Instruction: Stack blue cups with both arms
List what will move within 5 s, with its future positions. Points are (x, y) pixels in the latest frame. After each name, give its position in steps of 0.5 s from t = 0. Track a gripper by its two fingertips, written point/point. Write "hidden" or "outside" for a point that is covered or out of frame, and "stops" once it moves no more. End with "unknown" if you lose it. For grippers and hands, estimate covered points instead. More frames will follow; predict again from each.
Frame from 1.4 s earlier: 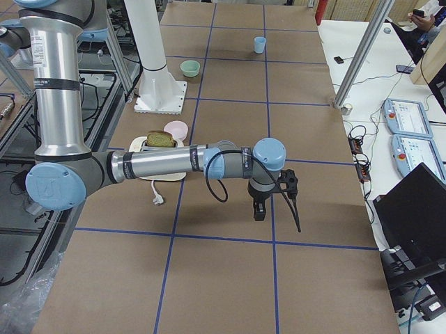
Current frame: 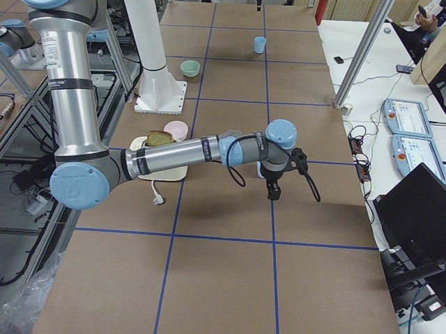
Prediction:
light blue cup: (260, 45) (260, 45) (260, 45) (260, 45) (260, 45) (260, 45) (260, 45) (261, 45) (263, 48) (266, 53) (263, 63)
robot's left gripper: (257, 6)/(257, 11) (259, 17)/(259, 22) (257, 26)/(257, 32) (258, 30)/(258, 36) (258, 33)/(258, 38) (256, 38)/(256, 42) (256, 40)/(256, 42) (257, 40)/(257, 41) (263, 40)/(263, 40) (266, 44)/(266, 44) (259, 58)/(259, 59)
robot's right gripper: (264, 176)/(270, 197) (268, 161)/(274, 180) (266, 161)/(273, 180) (267, 161)/(274, 179) (269, 159)/(276, 177) (269, 159)/(277, 176) (269, 159)/(277, 177) (269, 159)/(277, 177) (269, 160)/(277, 178) stops

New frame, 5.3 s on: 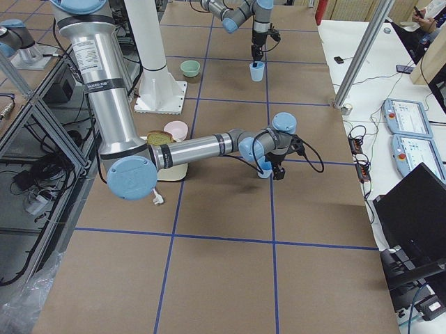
light blue cup: (257, 72) (252, 81) (247, 89) (247, 91) stops
light blue cup: (265, 168) (265, 168) (265, 168) (265, 168) (265, 168) (264, 167) (266, 163) (271, 155) (272, 139) (266, 110) (260, 98)
robot's left gripper: (253, 67)/(253, 67) (245, 77)/(245, 77) (244, 85)/(244, 85) (244, 86)/(244, 87) (243, 89)/(243, 89) (243, 90)/(243, 90) (243, 86)/(245, 91) (247, 80)/(249, 86) (258, 65)/(260, 70) (266, 47)/(266, 53) (269, 31)/(267, 38)
robot's right gripper: (267, 162)/(275, 178) (265, 162)/(273, 178) (265, 163)/(272, 177) (265, 165)/(270, 175) (267, 166)/(270, 172) (268, 167)/(269, 170) (269, 168)/(269, 168) (274, 162)/(274, 162) (280, 143)/(280, 144) (271, 113)/(271, 114) (263, 92)/(263, 92)

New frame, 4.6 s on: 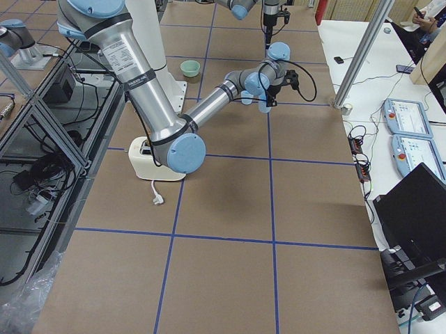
light blue cup: (265, 103) (258, 96) (252, 89) (245, 82) (246, 83) (247, 85) (247, 88) (247, 91) stops
robot's left gripper: (267, 43)/(266, 50) (269, 28)/(267, 35) (269, 24)/(267, 31) (269, 24)/(266, 31) (269, 24)/(266, 31) (269, 24)/(266, 31) (269, 24)/(266, 31) (270, 21)/(268, 28) (273, 8)/(269, 15) outside/(266, 1) outside
robot's right gripper: (268, 106)/(269, 107) (261, 88)/(261, 89) (252, 83)/(252, 83) (247, 84)/(247, 84) (248, 85)/(248, 85) (249, 86)/(249, 86) (249, 82)/(251, 89) (258, 78)/(260, 90) (278, 93)/(280, 106) (299, 120)/(304, 134) (304, 154)/(309, 173)

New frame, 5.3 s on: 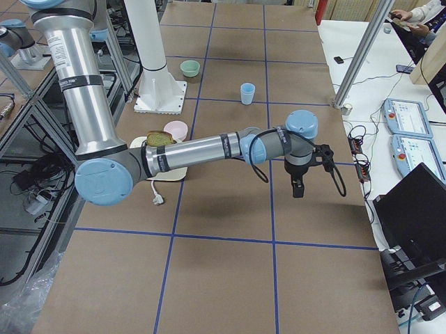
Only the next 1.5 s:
robot's right gripper: (291, 175)/(295, 196) (263, 196)/(264, 219) (250, 204)/(250, 228) (249, 204)/(249, 228)

